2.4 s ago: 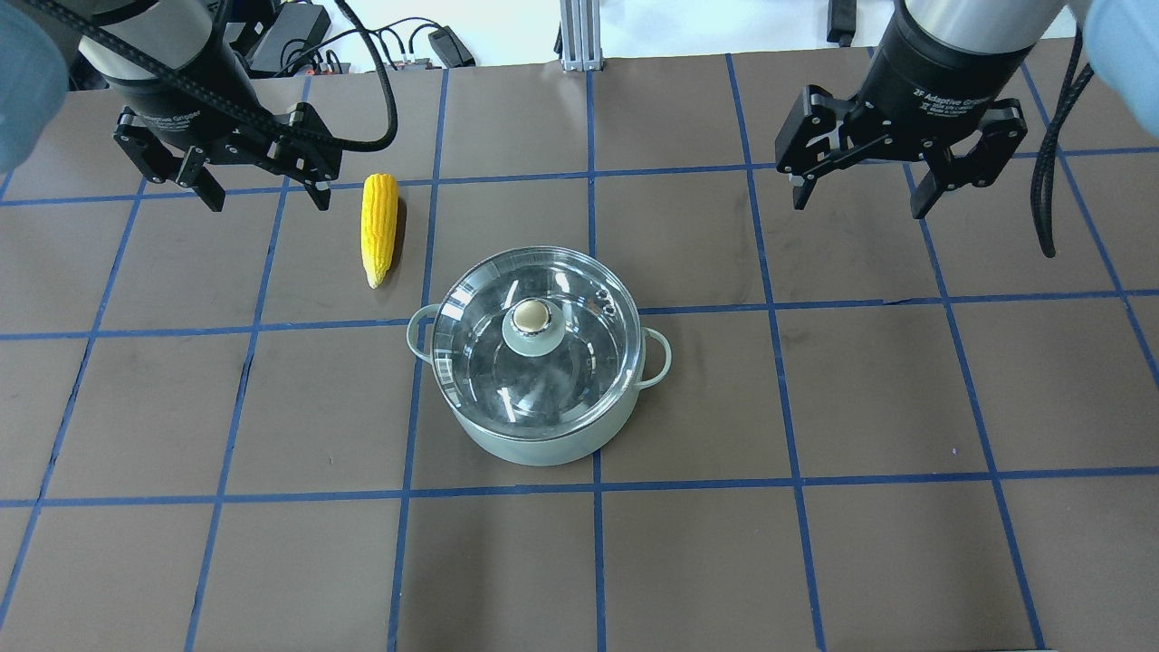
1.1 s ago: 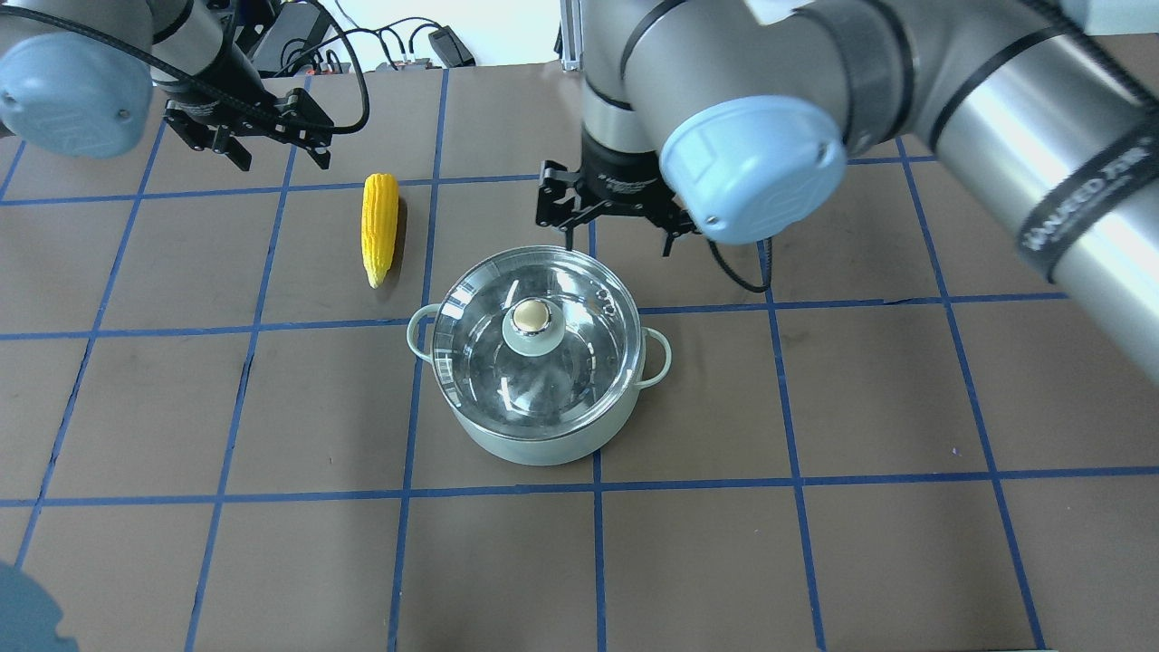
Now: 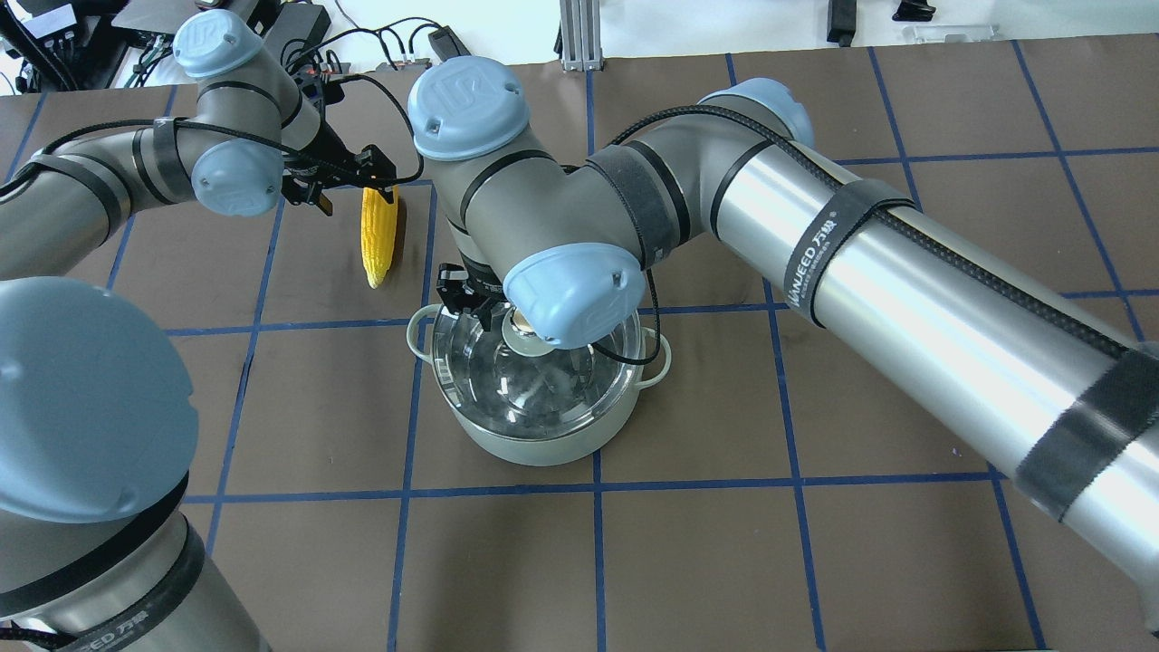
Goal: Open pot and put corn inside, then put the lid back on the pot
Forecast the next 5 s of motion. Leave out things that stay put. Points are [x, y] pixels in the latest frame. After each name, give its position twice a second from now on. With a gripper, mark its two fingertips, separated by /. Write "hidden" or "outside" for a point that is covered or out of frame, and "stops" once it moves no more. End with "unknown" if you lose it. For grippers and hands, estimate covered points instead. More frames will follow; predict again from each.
yellow corn cob: [379, 228] [372, 231] [365, 233] [351, 215] [354, 188] [411, 183] [500, 269] [521, 326] [538, 342] [554, 359] [557, 357]
glass pot lid: [538, 342] [538, 342] [538, 342] [547, 330] [631, 299] [776, 276] [810, 279] stops
robot's left gripper: [333, 210]/[389, 199] [345, 231]/[398, 217] [363, 234]/[387, 226] [351, 218]/[377, 210] [347, 197]/[353, 195] [423, 184]/[427, 183] [511, 263]/[515, 262] [528, 323]/[532, 322] [532, 335]/[554, 332] [504, 336]/[574, 328] [460, 305]/[535, 298]
robot's right gripper: [480, 327]/[550, 329] [495, 321]/[552, 324] [501, 324]/[547, 327] [507, 313]/[550, 316] [592, 264]/[642, 270] [751, 241]/[807, 247] [783, 247]/[840, 253] stops

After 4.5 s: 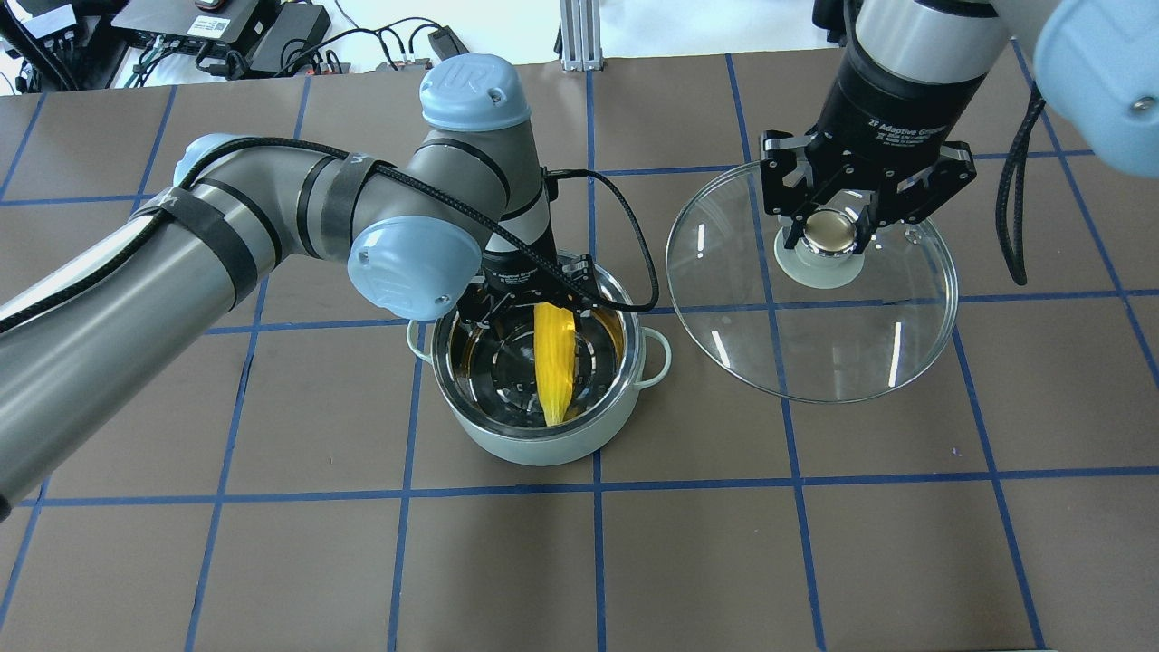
glass pot lid: [813, 281] [811, 281] [774, 287] [655, 309] [562, 331] [533, 345] stops
robot's left gripper: [504, 337]/[574, 328] [462, 306]/[537, 300] [361, 224]/[440, 219] [257, 158]/[347, 156] [237, 147]/[332, 147] [252, 147]/[346, 144] [262, 148]/[355, 142] stops
robot's right gripper: [785, 249]/[843, 254] [784, 249]/[842, 254] [779, 249]/[837, 254] [671, 262]/[725, 267] [514, 306]/[560, 313] [499, 318]/[543, 323] stops

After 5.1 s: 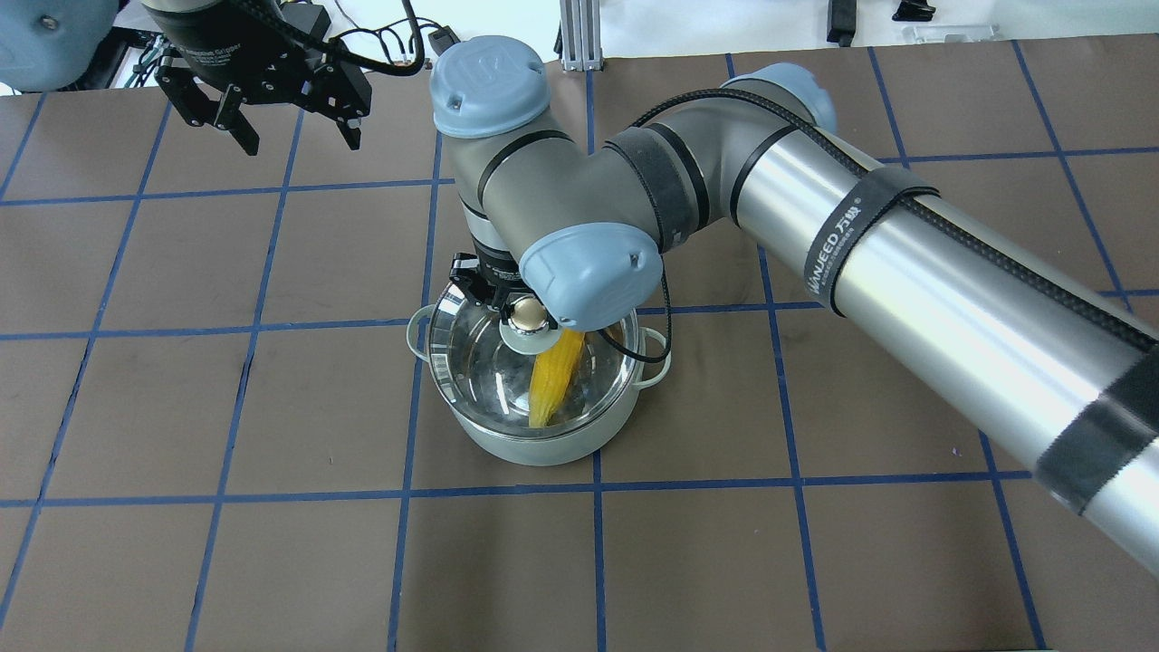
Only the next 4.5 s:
robot's right gripper: [502, 321]/[544, 326] [499, 325]/[542, 330] [495, 327]/[537, 332] [493, 327]/[546, 332] [493, 303]/[569, 310] [649, 228]/[746, 236] [783, 211]/[889, 220] [796, 215]/[903, 224] stops

